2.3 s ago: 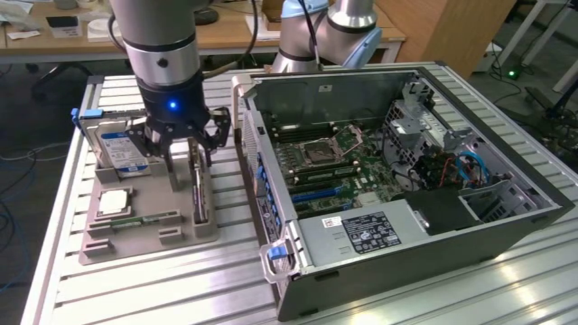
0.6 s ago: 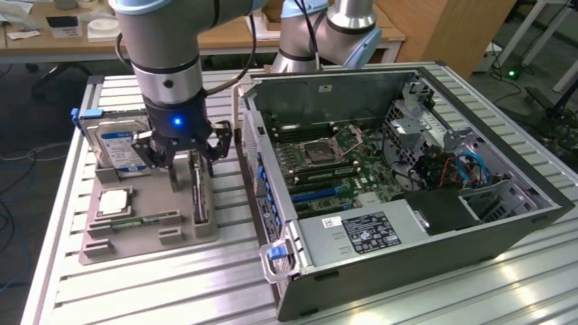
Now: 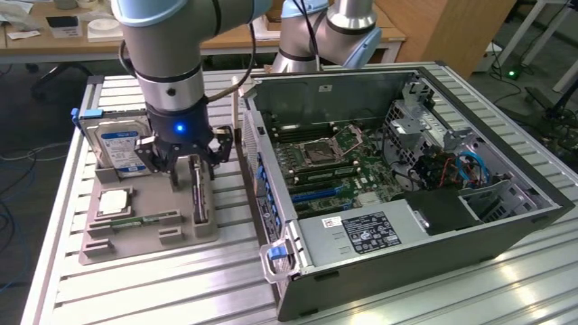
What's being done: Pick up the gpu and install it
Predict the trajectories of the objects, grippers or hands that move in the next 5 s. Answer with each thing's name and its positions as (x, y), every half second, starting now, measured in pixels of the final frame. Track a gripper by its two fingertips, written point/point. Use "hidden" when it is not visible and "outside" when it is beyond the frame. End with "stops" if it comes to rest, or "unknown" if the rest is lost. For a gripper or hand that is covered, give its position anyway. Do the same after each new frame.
gripper: (210, 177)/(177, 182) (211, 180)/(179, 185) (212, 183)/(180, 187) (212, 185)/(180, 188) (212, 185)/(180, 188) (212, 186)/(181, 189) (212, 188)/(181, 191) (213, 191)/(182, 194) stops

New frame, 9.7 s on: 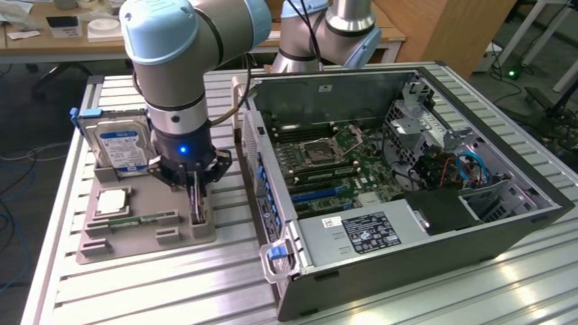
graphics card: (196, 185) (196, 185) (195, 183) (194, 178) (192, 172) (190, 164) (188, 153) (186, 143) (185, 132) (183, 122) (182, 116)
gripper: (203, 193)/(192, 194) (203, 193)/(192, 194) (203, 193)/(192, 194) (202, 188)/(191, 189) (201, 180)/(190, 181) (199, 172)/(188, 173) (197, 159)/(185, 160) (196, 149)/(183, 149) (194, 138)/(181, 139) (192, 126)/(179, 127) (190, 114)/(176, 115)

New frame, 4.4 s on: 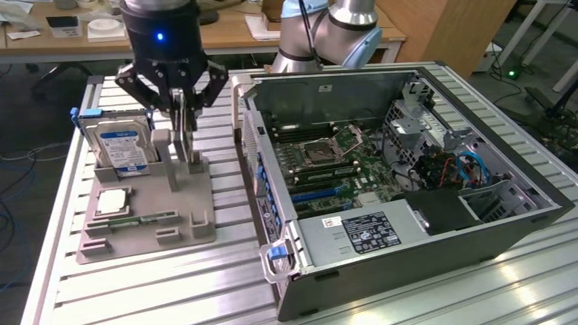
graphics card: (183, 124) (182, 117) (181, 111) (180, 104) (185, 102) (192, 102) (198, 101) (204, 101) (211, 100) (220, 99) (229, 99)
gripper: (192, 129)/(179, 129) (190, 117)/(177, 117) (189, 109)/(175, 110) (189, 109)/(175, 109) (194, 108)/(180, 109) (200, 108)/(187, 109) (204, 107)/(191, 108) (209, 107)/(195, 108) (217, 106)/(203, 107) (224, 105)/(211, 106) (232, 105)/(219, 106)

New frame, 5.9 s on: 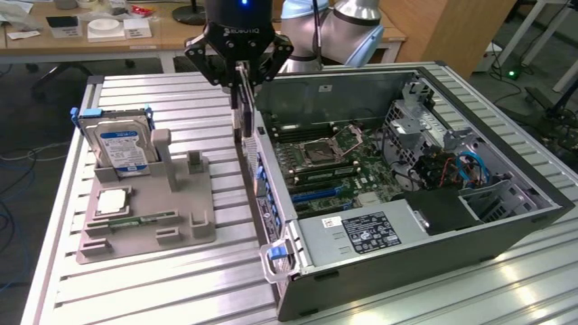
graphics card: (245, 97) (250, 97) (259, 97) (267, 97) (274, 97) (279, 96) (284, 96) (289, 95) (295, 95) (302, 94) (309, 94)
gripper: (247, 104)/(234, 105) (252, 106)/(240, 107) (260, 105)/(247, 106) (268, 105)/(256, 106) (273, 104)/(261, 105) (278, 104)/(266, 105) (283, 104)/(271, 104) (287, 103)/(275, 104) (292, 103)/(280, 104) (298, 102)/(286, 103) (304, 102)/(292, 103)

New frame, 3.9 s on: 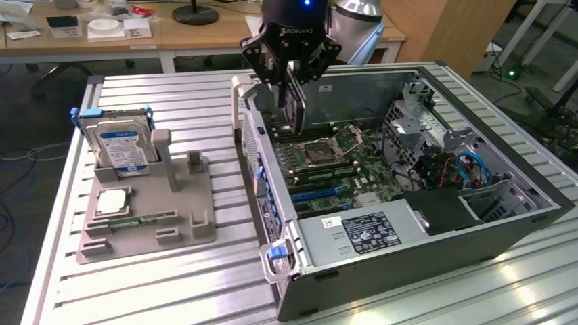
graphics card: (294, 95) (300, 94) (307, 94) (314, 94) (321, 93) (329, 93) (338, 92) (346, 92) (355, 91) (363, 91) (368, 90)
gripper: (291, 103)/(279, 104) (297, 102)/(285, 103) (303, 102)/(291, 103) (310, 101)/(298, 102) (316, 101)/(305, 102) (324, 100)/(312, 101) (331, 100)/(320, 101) (338, 99)/(327, 100) (346, 98)/(336, 99) (354, 98)/(343, 98) (358, 97)/(347, 98)

